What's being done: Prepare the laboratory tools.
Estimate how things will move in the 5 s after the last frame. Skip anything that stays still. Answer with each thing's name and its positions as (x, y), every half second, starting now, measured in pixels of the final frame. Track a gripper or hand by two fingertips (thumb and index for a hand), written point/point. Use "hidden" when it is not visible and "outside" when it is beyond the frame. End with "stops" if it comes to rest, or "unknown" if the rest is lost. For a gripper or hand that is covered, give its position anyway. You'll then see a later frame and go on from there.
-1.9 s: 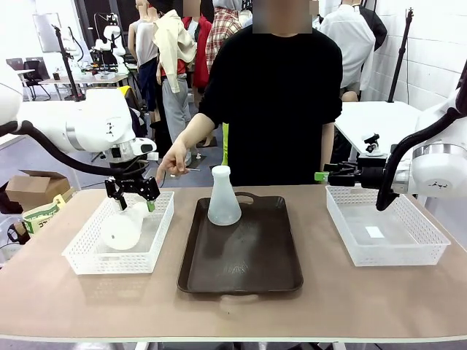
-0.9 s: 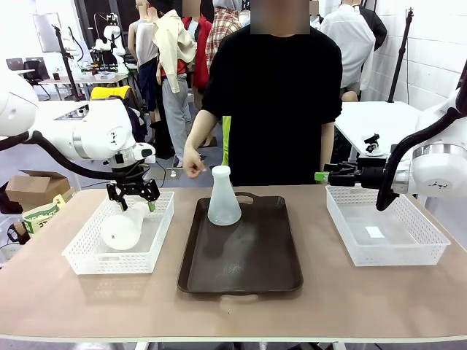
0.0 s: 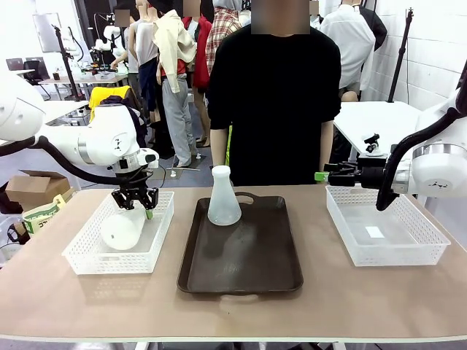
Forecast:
translucent white conical flask: (123, 228) (123, 229) (123, 230) (123, 227) (123, 225) (113, 208) (109, 201) (111, 199) (114, 197) (122, 188) (151, 152)
hand on the right: (317, 193)/(321, 203) (317, 193)/(322, 203) (317, 193)/(322, 203) (318, 192)/(322, 202) (318, 191)/(323, 201) (306, 182)/(312, 187) (285, 158)/(290, 163) (277, 161)/(281, 174) (269, 164)/(271, 184) (263, 167)/(263, 192) (262, 166)/(262, 192)
robot's left gripper: (150, 218)/(135, 218) (150, 219)/(136, 219) (150, 220)/(136, 219) (150, 220)/(136, 219) (150, 217)/(136, 217) (143, 198)/(128, 198) (140, 189)/(125, 189) (140, 191)/(125, 191) (140, 191)/(125, 191) (149, 179)/(135, 180) (177, 126)/(169, 129)

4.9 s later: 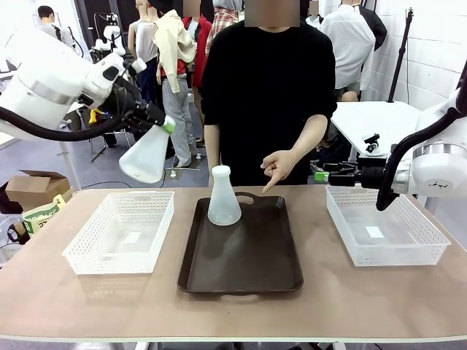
translucent white conical flask: (147, 153) (169, 149) (171, 152) (209, 176) (228, 195) (248, 214) (252, 225) (251, 231) (250, 236) stops
hand on the left: (220, 189)/(215, 198) (215, 189)/(209, 198) (207, 189)/(201, 199) (204, 192)/(198, 202) (202, 194)/(196, 203) (201, 195)/(195, 204) (202, 195)/(196, 205) stops
hand on the right: (262, 166)/(263, 192) (260, 166)/(261, 192) (258, 166)/(260, 192) (261, 163)/(263, 189) (276, 174)/(279, 192) (290, 184)/(294, 195) (291, 187)/(296, 198) stops
robot's left gripper: (170, 135)/(160, 137) (192, 124)/(188, 124) (193, 125)/(190, 126) (226, 147)/(225, 143) (261, 183)/(260, 172) (267, 196)/(267, 186) (270, 204)/(269, 195) (271, 211)/(270, 202) (262, 218)/(262, 203) (251, 225)/(251, 208) (250, 230)/(251, 213)

